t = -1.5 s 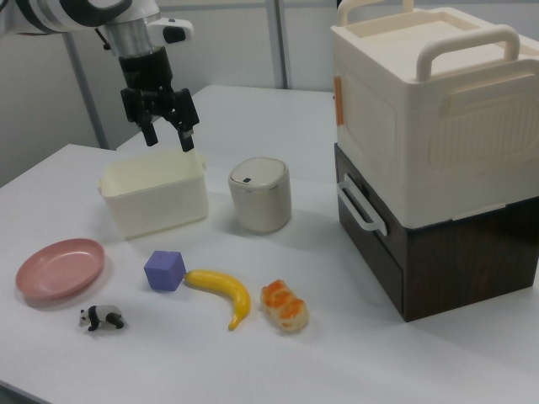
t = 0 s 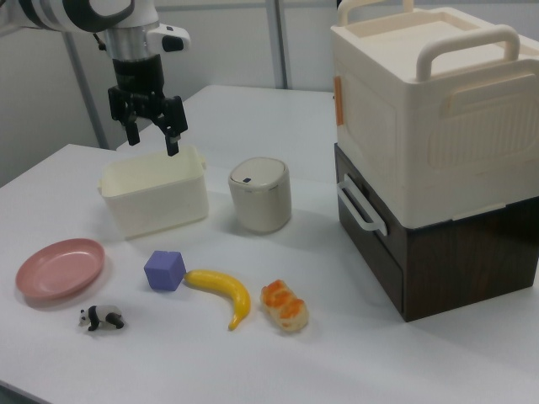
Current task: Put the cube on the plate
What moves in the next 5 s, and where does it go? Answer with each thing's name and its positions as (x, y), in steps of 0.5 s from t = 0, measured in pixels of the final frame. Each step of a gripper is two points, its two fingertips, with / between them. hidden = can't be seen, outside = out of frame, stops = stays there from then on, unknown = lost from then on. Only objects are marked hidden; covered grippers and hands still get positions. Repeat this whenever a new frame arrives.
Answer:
gripper: (173, 154)/(137, 145) (174, 154)/(138, 146) (172, 156)/(136, 147) (166, 150)/(130, 140) (165, 143)/(128, 133) (165, 143)/(128, 134) (166, 144)/(130, 135) (176, 167)/(141, 162) (170, 205)/(134, 205) (180, 239)/(145, 242) (179, 265)/(144, 269)

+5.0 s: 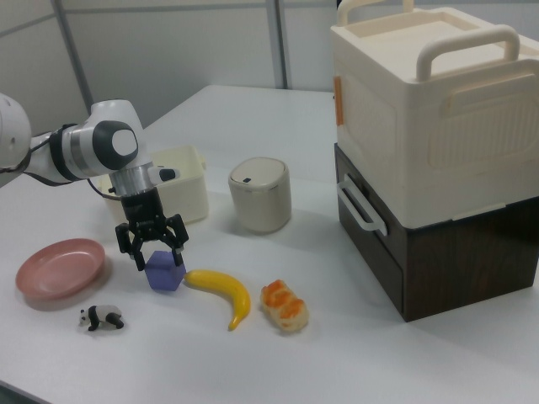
purple cube: (165, 270) (166, 270) (167, 270) (168, 270) (155, 262) (126, 246) (99, 234) (80, 252) (61, 271) (55, 277) (55, 277)
gripper: (179, 265)/(145, 270) (176, 273)/(148, 278) (170, 274)/(153, 277) (168, 274)/(152, 276) (170, 268)/(154, 270) (151, 243)/(135, 245) (96, 236)/(80, 240) (65, 244)/(50, 247) (67, 244)/(38, 250) (69, 240)/(40, 246) (102, 191)/(75, 195)

